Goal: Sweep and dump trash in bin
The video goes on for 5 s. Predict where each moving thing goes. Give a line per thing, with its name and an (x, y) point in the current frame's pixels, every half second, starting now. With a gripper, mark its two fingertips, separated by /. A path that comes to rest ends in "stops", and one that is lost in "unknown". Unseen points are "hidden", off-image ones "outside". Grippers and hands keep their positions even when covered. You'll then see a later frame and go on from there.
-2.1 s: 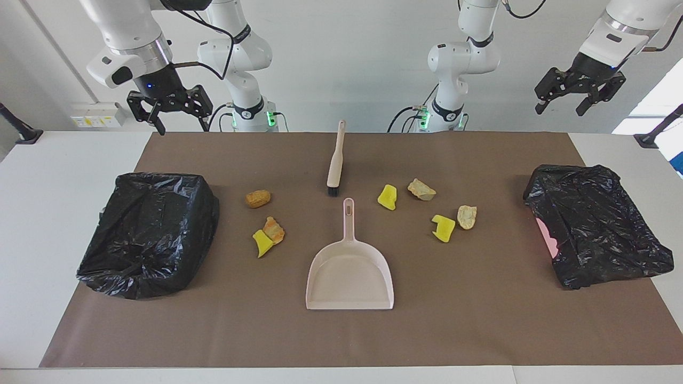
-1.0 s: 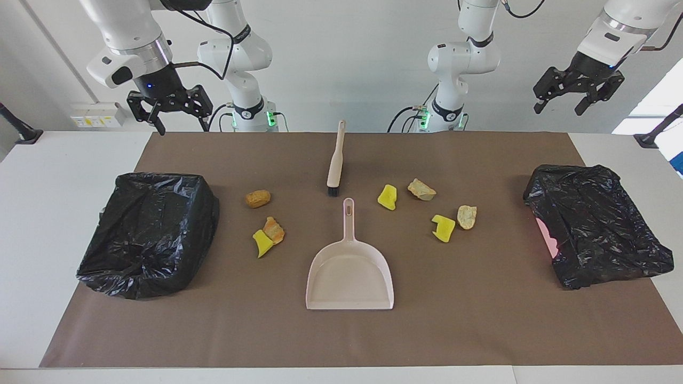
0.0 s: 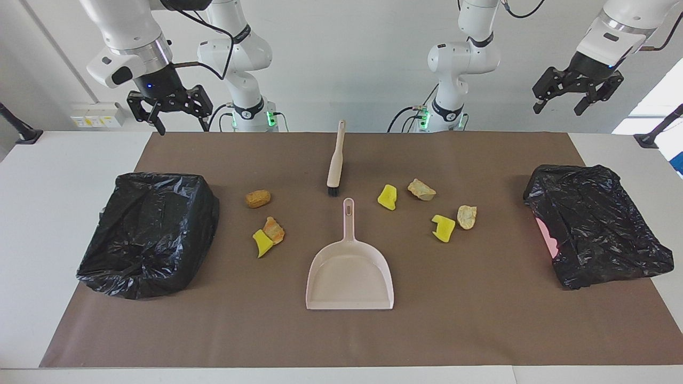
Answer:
robot's left gripper: (539, 111)/(577, 113) (539, 111)/(577, 113) (539, 111)/(577, 113) (539, 111)/(577, 113) (534, 112)/(572, 113) (479, 108)/(517, 115) (403, 114)/(435, 123) (356, 117)/(384, 124) (327, 131)/(352, 136) (329, 132)/(352, 136) (333, 135)/(346, 137)
robot's right gripper: (165, 133)/(205, 130) (165, 133)/(205, 130) (165, 133)/(205, 130) (165, 133)/(205, 130) (165, 133)/(205, 130) (165, 133)/(205, 130) (165, 133)/(205, 130) (165, 133)/(205, 130) (167, 135)/(207, 131) (179, 150)/(218, 146) (228, 188)/(265, 186)

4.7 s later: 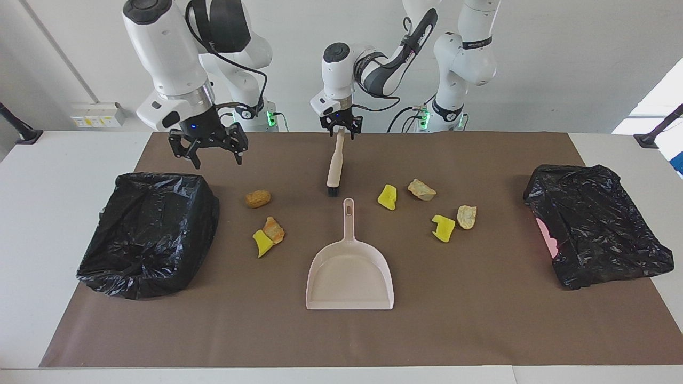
pink dustpan: (349, 268) (349, 268) (349, 268) (349, 268) (349, 268) (347, 268) (346, 271) (329, 235) (323, 203) (331, 193) (340, 191)
beige hand brush: (336, 162) (335, 163) (355, 162) (384, 163) (461, 181) (494, 188) (498, 189) (474, 190) (445, 191) (439, 190) (447, 181)
notched yellow sponge piece: (443, 227) (443, 227) (443, 227) (443, 227) (443, 227) (443, 227) (443, 227) (438, 230) (428, 234) (420, 237) (418, 237)
pale bread piece with orange crust: (466, 217) (466, 217) (466, 217) (466, 217) (466, 217) (466, 217) (466, 217) (457, 218) (436, 218) (429, 218) (430, 218)
robot's left gripper: (331, 134)/(351, 138) (336, 136)/(343, 137) (356, 133)/(363, 133) (392, 138)/(400, 136) (442, 150)/(449, 147) (479, 158)/(486, 156) (473, 157)/(480, 155) (458, 159)/(466, 158) (428, 162)/(436, 162) (423, 161)/(431, 161) (430, 152)/(437, 150)
robot's right gripper: (198, 165)/(237, 161) (257, 203)/(292, 203) (300, 226)/(332, 227) (328, 233)/(359, 234) (332, 229)/(360, 229) (339, 230)/(349, 230) (306, 218)/(316, 213) (270, 200)/(275, 191) (285, 186)/(288, 178) (297, 182)/(299, 174) (305, 183)/(307, 175)

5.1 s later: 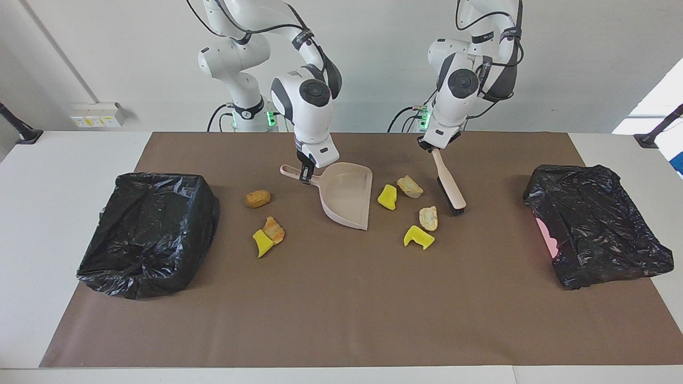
pink dustpan: (341, 192) (343, 193) (343, 193) (344, 194) (348, 195) (350, 195) (350, 195) (350, 195) (350, 195) (333, 194) (280, 186)
beige hand brush: (447, 179) (415, 181) (393, 181) (383, 177) (441, 206) (460, 222) (443, 216) (387, 186) (388, 181) (402, 182) (386, 166)
yellow sponge chunk: (387, 196) (386, 197) (373, 199) (354, 200) (356, 204) (358, 204) (359, 204) (342, 194) (337, 191) (320, 188) (266, 179)
tan bread chunk: (410, 187) (398, 185) (377, 184) (363, 188) (363, 188) (366, 188) (366, 188) (357, 181) (355, 180) (341, 177) (290, 168)
notched yellow sponge piece: (418, 237) (418, 237) (418, 237) (418, 237) (418, 237) (418, 237) (413, 235) (359, 212) (346, 207) (328, 206) (272, 200)
pale bread piece with orange crust: (428, 218) (430, 222) (430, 222) (430, 222) (430, 222) (430, 222) (422, 219) (371, 198) (361, 194) (347, 195) (297, 188)
robot's left gripper: (429, 151)/(436, 149) (399, 155)/(405, 153) (365, 149)/(372, 149) (384, 145)/(391, 147) (439, 173)/(447, 174) (464, 190)/(473, 192) (430, 177)/(437, 180) (386, 153)/(393, 156) (404, 151)/(411, 154) (408, 151)/(415, 153) (377, 134)/(384, 134)
robot's right gripper: (306, 183)/(309, 176) (308, 184)/(310, 177) (308, 184)/(311, 177) (309, 184)/(311, 177) (312, 184)/(315, 177) (314, 185)/(317, 178) (314, 185)/(317, 178) (314, 185)/(317, 178) (314, 185)/(317, 178) (299, 180)/(303, 172) (232, 164)/(238, 156)

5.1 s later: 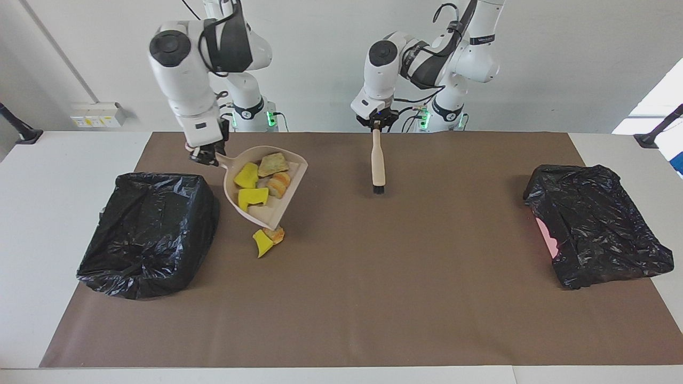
pink dustpan: (260, 182) (163, 195) (158, 196) (120, 198) (120, 203) (112, 208) (102, 193) (100, 163) (145, 167) (232, 208) (292, 236)
beige hand brush: (378, 159) (361, 142) stops
yellow sponge chunk: (246, 176) (149, 185) (144, 188) (111, 196) (117, 202) (122, 210) (148, 211) (143, 222) (142, 227) stops
tan bread chunk: (272, 164) (180, 176) (175, 177) (139, 180) (142, 185) (146, 194) (178, 203) (178, 203) hidden (178, 203) (178, 203)
notched yellow sponge piece: (252, 197) (148, 209) (142, 210) (125, 215) (134, 221) (145, 229) (159, 231) (149, 241) (145, 247) stops
pale bread piece with orange crust: (279, 185) (182, 197) (177, 198) (149, 199) (155, 204) (159, 212) stops
robot's left gripper: (366, 128)/(373, 127) (352, 118)/(359, 117) (350, 122)/(357, 122) (350, 121)/(357, 121) (347, 121)/(365, 120) (357, 133)/(384, 135) (415, 153)/(449, 158) (496, 129)/(536, 134) (529, 110)/(570, 112) (535, 107)/(576, 111) (537, 105)/(578, 108)
robot's right gripper: (200, 165)/(207, 157) (105, 172)/(114, 165) (64, 184)/(71, 175) (68, 192)/(71, 182) (70, 204)/(72, 193) (58, 204)/(59, 193) (50, 169)/(52, 157) (59, 132)/(65, 121) (136, 147)/(145, 139) (213, 171)/(225, 167) (287, 194)/(298, 194)

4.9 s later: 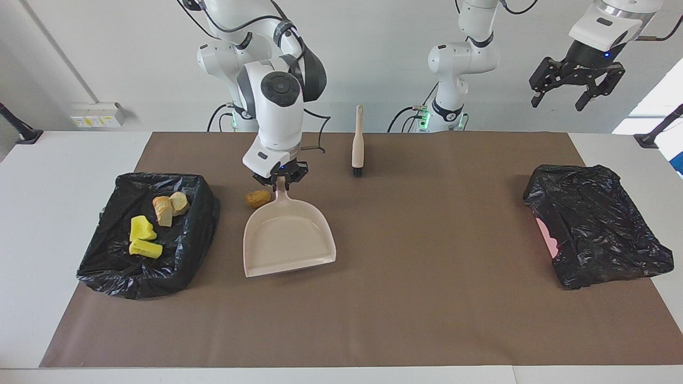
pink dustpan: (287, 234) (304, 241) (348, 256) (361, 257) stops
robot's left gripper: (537, 105)/(578, 108) (538, 105)/(579, 108) (537, 103)/(578, 106) (539, 103)/(580, 106) (537, 103)/(578, 106) (536, 102)/(577, 105) (522, 113)/(562, 118) (464, 146)/(502, 155) (404, 171)/(437, 179) (367, 199)/(397, 206) (352, 211)/(381, 215)
robot's right gripper: (274, 189)/(285, 188) (326, 208)/(336, 209) (352, 219)/(362, 220) (355, 220)/(365, 220) (350, 219)/(371, 218) (334, 205)/(365, 204) (331, 164)/(361, 165) (340, 135)/(366, 135) (343, 118)/(367, 120) stops

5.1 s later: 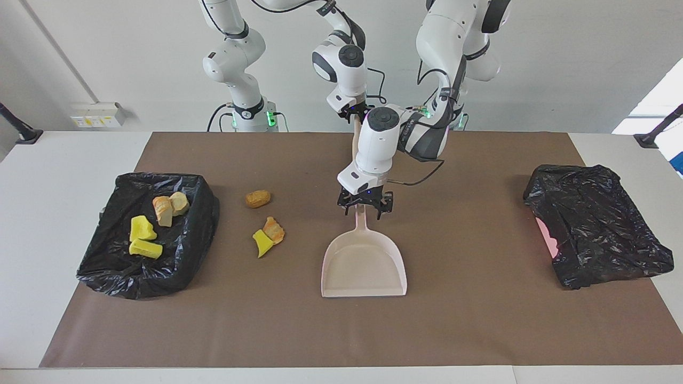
pink dustpan: (363, 257) (363, 257) (363, 257) (360, 257) (378, 235) (368, 225) (358, 221) (351, 218) (353, 211) (358, 206) (360, 205)
beige hand brush: (356, 145) (353, 146) (348, 148) (322, 168) (255, 193) (241, 188) (241, 183) (246, 186) (270, 195) (303, 208) (327, 204)
brown nugget: (257, 198) (257, 198) (257, 198) (257, 198) (257, 198) (257, 198) (258, 198) (261, 199) (284, 202) (319, 217) (337, 218)
orange croissant piece: (273, 229) (273, 229) (273, 229) (273, 229) (273, 229) (273, 229) (273, 229) (273, 229) (275, 232) (303, 251) (313, 254)
robot's left gripper: (348, 213)/(377, 217) (350, 216)/(374, 219) (355, 218)/(368, 220) (372, 212)/(382, 214) (405, 198)/(413, 204) (403, 198)/(408, 206) (389, 197)/(392, 206) (388, 201)/(390, 209) (390, 196)/(392, 204) (394, 194)/(396, 202) (396, 191)/(398, 199)
robot's right gripper: (349, 122)/(363, 123) (353, 123)/(360, 124) (343, 130)/(350, 131) (313, 151)/(320, 152) (265, 163)/(273, 165) (241, 154)/(250, 155) (239, 147)/(247, 147) (252, 154)/(259, 155) (279, 165)/(287, 166) (311, 177)/(318, 177) (333, 167)/(340, 166)

